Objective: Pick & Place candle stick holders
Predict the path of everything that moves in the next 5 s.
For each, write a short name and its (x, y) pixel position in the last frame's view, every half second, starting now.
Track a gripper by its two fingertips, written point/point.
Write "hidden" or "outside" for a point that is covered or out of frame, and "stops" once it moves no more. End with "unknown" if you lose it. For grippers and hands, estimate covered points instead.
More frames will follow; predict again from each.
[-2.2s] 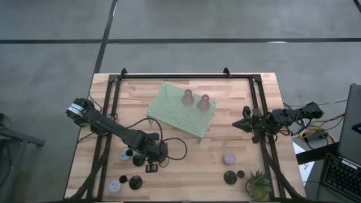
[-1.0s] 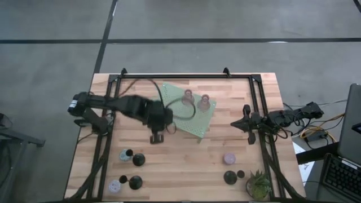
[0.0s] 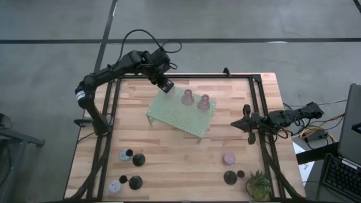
robot's left gripper: (165, 83)/(166, 84) (168, 86)/(169, 87) (169, 85)/(171, 86) (170, 83)/(173, 86) (169, 83)/(173, 86) (168, 80)/(172, 83) (164, 80)/(167, 85) (162, 96)/(162, 102) (168, 120)/(168, 123) (163, 129)/(163, 129) (149, 128)/(149, 128)
robot's right gripper: (230, 124)/(230, 124) (230, 124)/(230, 124) (230, 125)/(230, 125) (230, 125)/(230, 125) (230, 125)/(230, 125) (230, 125)/(230, 125) (230, 125)/(230, 125) (230, 125)/(230, 125) (231, 124)/(231, 124) (231, 124)/(231, 124) (232, 133)/(232, 133)

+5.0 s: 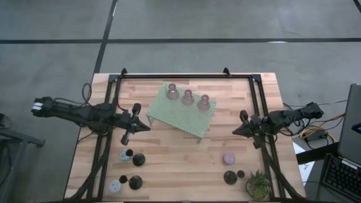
black candlestick holder: (234, 177) (234, 177) (234, 177) (234, 177) (234, 177) (235, 178) (235, 178) (229, 169) (221, 157) (211, 137) (201, 116)
robot's left gripper: (149, 128)/(149, 128) (143, 127)/(143, 128) (141, 127)/(141, 128) (143, 130)/(143, 130) (140, 127)/(140, 128) (140, 128)/(140, 128) stops
robot's right gripper: (232, 133)/(232, 133) (237, 145)/(237, 145) (243, 157)/(241, 155) (243, 165)/(239, 162) (240, 174)/(236, 171) (236, 181)/(232, 178) (235, 179)/(234, 179) (232, 171)/(232, 171) (220, 155)/(220, 154) (209, 124)/(209, 124) (196, 109)/(196, 109)

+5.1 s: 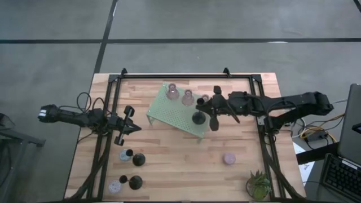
robot's right gripper: (196, 107)/(196, 107) (197, 106)/(197, 106) (197, 104)/(197, 104) (197, 105)/(197, 104) (197, 107)/(198, 104) (201, 108)/(203, 102) (209, 110)/(210, 103) (214, 118)/(214, 112) (221, 119)/(221, 119) (225, 122)/(225, 122) (226, 127)/(226, 127)

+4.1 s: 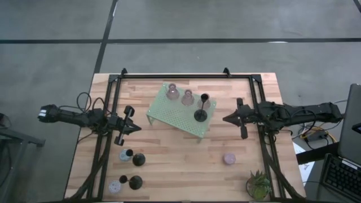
robot's right gripper: (222, 119)/(222, 119) (225, 122)/(225, 122) (227, 132)/(227, 132) (225, 146)/(225, 145) (229, 160)/(229, 153) (229, 167)/(229, 154) stops

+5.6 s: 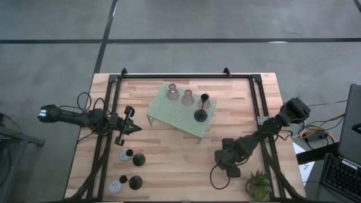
robot's right gripper: (226, 167)/(225, 156) (214, 157)/(211, 145) (204, 142)/(202, 130) (200, 138)/(199, 126) (199, 138)/(198, 126) (200, 139)/(198, 125) (200, 136)/(199, 122) (198, 135)/(197, 121) (196, 136)/(195, 122) (196, 140)/(194, 125) (201, 150)/(198, 135)

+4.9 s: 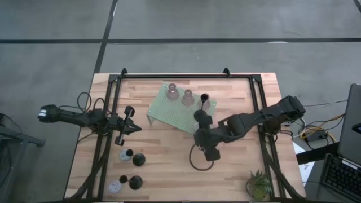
robot's right gripper: (199, 148)/(197, 133) (203, 148)/(202, 141) (203, 141)/(203, 141) (203, 137)/(203, 137) (202, 136)/(202, 136) (201, 134)/(201, 134) (205, 139)/(205, 139) (214, 134)/(214, 134) (229, 126)/(229, 126) (232, 120)/(232, 120) (233, 120)/(233, 120)

